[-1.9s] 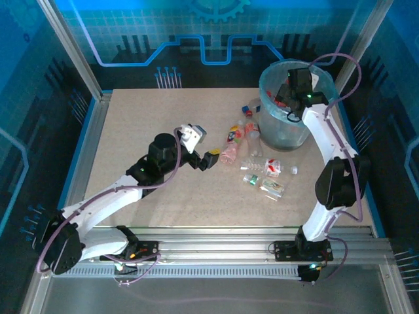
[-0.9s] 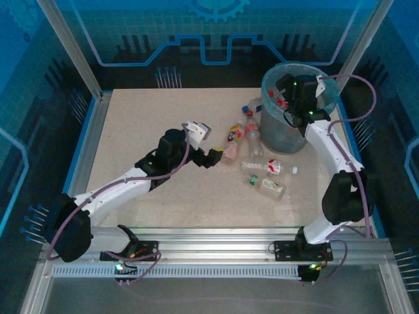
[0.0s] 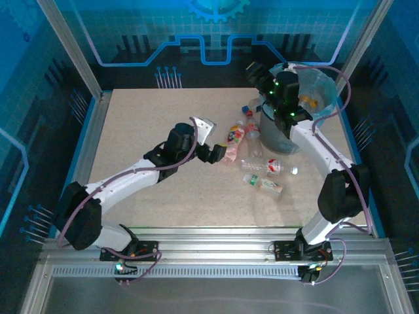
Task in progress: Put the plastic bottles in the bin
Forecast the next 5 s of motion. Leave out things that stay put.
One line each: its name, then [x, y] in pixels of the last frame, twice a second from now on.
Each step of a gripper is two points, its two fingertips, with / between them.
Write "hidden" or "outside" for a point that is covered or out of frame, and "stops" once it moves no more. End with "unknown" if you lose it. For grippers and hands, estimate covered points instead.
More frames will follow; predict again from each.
pink-label plastic bottle: [233, 143] [234, 143] [234, 143] [235, 143] [235, 142] [227, 125] [222, 119] [218, 117] [218, 118] stops
robot's left gripper: [205, 133]/[224, 145] [206, 137]/[226, 145] [219, 144]/[237, 150] [222, 152]/[239, 157] [222, 156]/[236, 160] [213, 148]/[226, 154] [206, 132]/[220, 140] [206, 133]/[218, 144] [208, 135]/[219, 149] stops
robot's right gripper: [253, 67]/[267, 82] [237, 65]/[257, 72] [254, 78]/[277, 83] [251, 87]/[274, 91] [250, 88]/[273, 92] [248, 91]/[271, 95] [240, 87]/[265, 89] [240, 84]/[265, 84] [236, 76]/[260, 75] [223, 88]/[236, 85] [218, 92]/[228, 90]

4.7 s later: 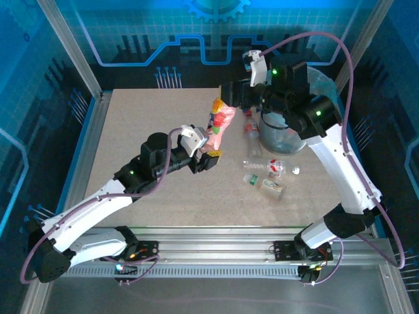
pink-label plastic bottle: [219, 121] [219, 120] [249, 105] [280, 93] [284, 94] [284, 96] [284, 99] hidden hidden hidden [283, 98]
robot's left gripper: [209, 136]/[220, 150] [208, 135]/[220, 149] [205, 119]/[225, 139] [207, 119]/[227, 138] [205, 120]/[225, 137] [205, 122]/[225, 139] [205, 122]/[225, 139] [205, 122]/[225, 139] [203, 123]/[224, 139] [209, 136]/[230, 144] [230, 159]/[250, 165]
robot's right gripper: [221, 90]/[231, 87] [220, 91]/[226, 90] [258, 56]/[268, 55] [279, 47]/[288, 45] [281, 62]/[289, 60] [274, 76]/[282, 75] [281, 89]/[299, 88] [281, 80]/[301, 81] [257, 82]/[278, 81] [262, 103]/[285, 100] [268, 121]/[290, 118]

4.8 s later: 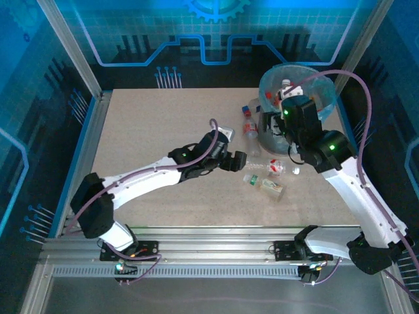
clear bottle with green neck band: [265, 184] [265, 184] [265, 184] [265, 184] hidden hidden hidden [233, 170] [225, 153] [223, 153] [215, 159]
robot's left gripper: [221, 151]/[242, 157] [235, 172]/[256, 177] [246, 195]/[268, 189] [257, 201]/[276, 187] [263, 202]/[279, 186] [263, 197]/[275, 185] [246, 197]/[257, 188] [233, 183]/[245, 178] [222, 163]/[235, 165] [220, 158]/[231, 168] [213, 160]/[223, 171]
robot's right gripper: [270, 114]/[292, 112] [268, 123]/[290, 120] [271, 124]/[293, 122] [277, 130]/[299, 127] [268, 136]/[288, 134] [268, 138]/[288, 135] [268, 138]/[288, 135] [263, 134]/[283, 132] [246, 133]/[265, 128] [235, 136]/[251, 128] [233, 134]/[246, 123]

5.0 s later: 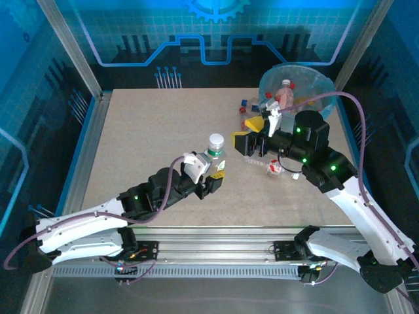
pink-label plastic bottle: [283, 98] [283, 98] [283, 98] [283, 98] [283, 98] [283, 98] [283, 98] [283, 98] [285, 99] [293, 102] [301, 105]
clear bottle with green neck band: [215, 159] [212, 154] [214, 157] [219, 165] [221, 166] [222, 165] [241, 129] [269, 87] [277, 89] [279, 92] [281, 94]
robot's left gripper: [212, 160]/[223, 171] [207, 155]/[219, 164] [209, 159]/[220, 169] [216, 168]/[224, 180] [220, 169]/[227, 182] [221, 166]/[228, 180] [221, 138]/[238, 163] [215, 125]/[237, 147] [211, 132]/[234, 151] [206, 131]/[230, 147] [204, 129]/[228, 145]
robot's right gripper: [233, 134]/[246, 123] [228, 135]/[243, 124] [238, 142]/[253, 129] [244, 156]/[258, 138] [227, 157]/[238, 141] [223, 152]/[226, 147] [237, 121]/[243, 115] [276, 57]/[287, 55] [273, 65]/[282, 64] [273, 67]/[282, 67] [282, 75]/[292, 76]

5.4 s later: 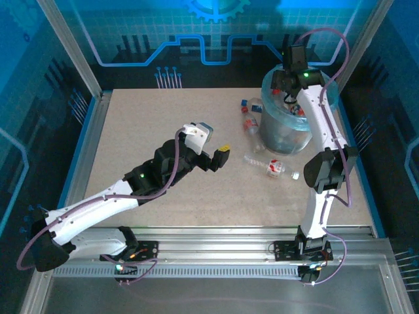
red-capped cola bottle: [252, 130] [247, 130] [239, 131] [231, 132] [229, 132] [229, 132] [230, 132] stops
robot's left gripper: [202, 130]/[226, 145] [201, 133]/[226, 143] [240, 147]/[250, 170] [262, 150]/[263, 173] [262, 156]/[262, 177] [257, 162]/[257, 182] [258, 160]/[259, 180] [260, 161]/[260, 180] [258, 166]/[258, 178] [256, 161]/[257, 173] [250, 166]/[253, 177]
robot's right gripper: [279, 82]/[298, 85] [271, 90]/[292, 93] [287, 92]/[311, 96] [286, 116]/[309, 117] [287, 116]/[311, 115] [287, 115]/[309, 118] [283, 112]/[305, 116] [292, 120]/[315, 123] [301, 122]/[324, 125] [317, 149]/[338, 149] [313, 166]/[332, 164]

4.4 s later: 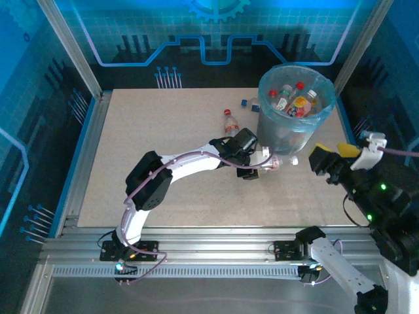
white-capped bottle with red and white label: [268, 163] [266, 162] [264, 161] [260, 163] [259, 162] [254, 160] [246, 161] [240, 160] [233, 155] [236, 145] [241, 136]
robot's left gripper: [256, 163]/[257, 174] [251, 165]/[253, 176] [250, 163]/[252, 174] [247, 166]/[251, 177] [247, 167]/[251, 177] [240, 165]/[244, 176] [232, 168]/[236, 179] [225, 167]/[231, 178] [218, 166]/[224, 177] [228, 150]/[234, 162] [232, 145]/[239, 157]
robot's right gripper: [315, 143]/[337, 144] [312, 163]/[331, 161] [323, 177]/[343, 172] [311, 184]/[331, 178] [309, 187]/[328, 178] [312, 169]/[330, 161] [311, 146]/[327, 142] [315, 127]/[330, 123] [317, 101]/[330, 99] [269, 106]/[281, 106] [242, 110]/[256, 109]

